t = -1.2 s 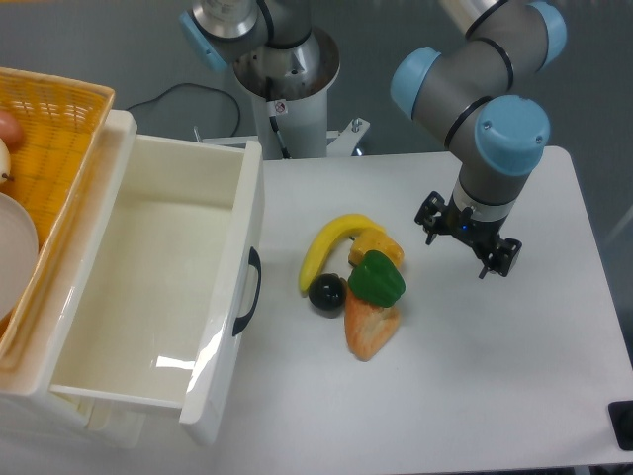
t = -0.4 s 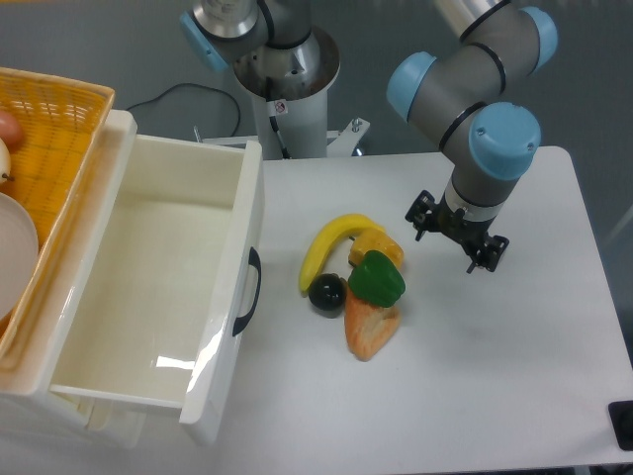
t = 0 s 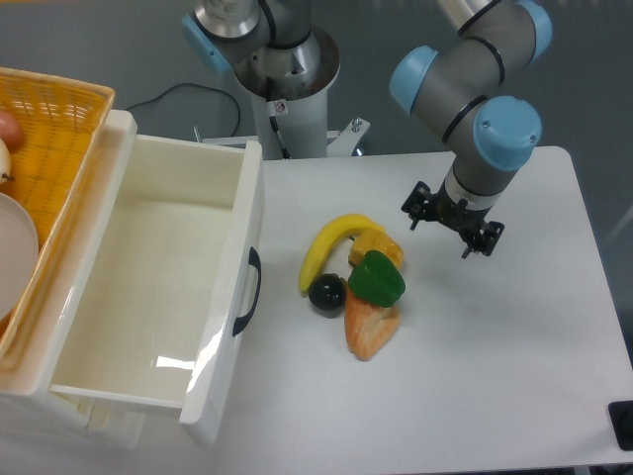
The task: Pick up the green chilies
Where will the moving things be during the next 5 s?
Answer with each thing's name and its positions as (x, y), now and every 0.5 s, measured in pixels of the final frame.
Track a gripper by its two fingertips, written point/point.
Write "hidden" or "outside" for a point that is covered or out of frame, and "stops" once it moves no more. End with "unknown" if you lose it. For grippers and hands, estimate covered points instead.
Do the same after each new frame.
gripper: (464, 251)/(417, 225) (451, 245)/(400, 233) (439, 253)/(388, 254) (425, 266)/(379, 272) (418, 267)/(374, 277) (413, 272)/(370, 282) (410, 274)/(367, 284) (408, 276)/(365, 286) (402, 283)/(363, 293) (398, 285)/(367, 294) (408, 290)/(379, 298)

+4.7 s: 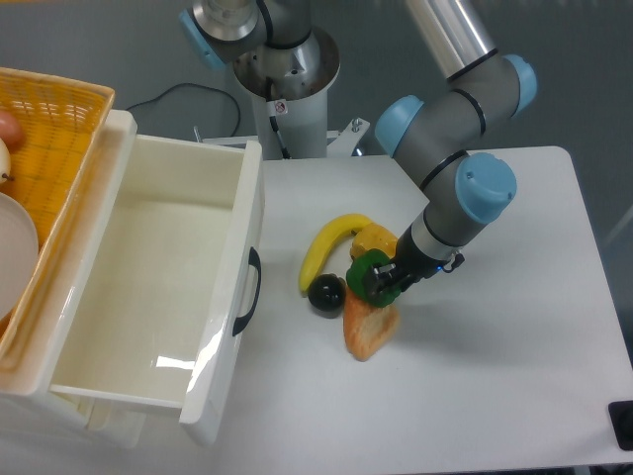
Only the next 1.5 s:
green pepper: (374, 278) (385, 280) (401, 279) (420, 261)
gripper: (400, 287)/(370, 296) (413, 291)/(383, 299) (422, 290)/(388, 294) (436, 271)/(405, 265)

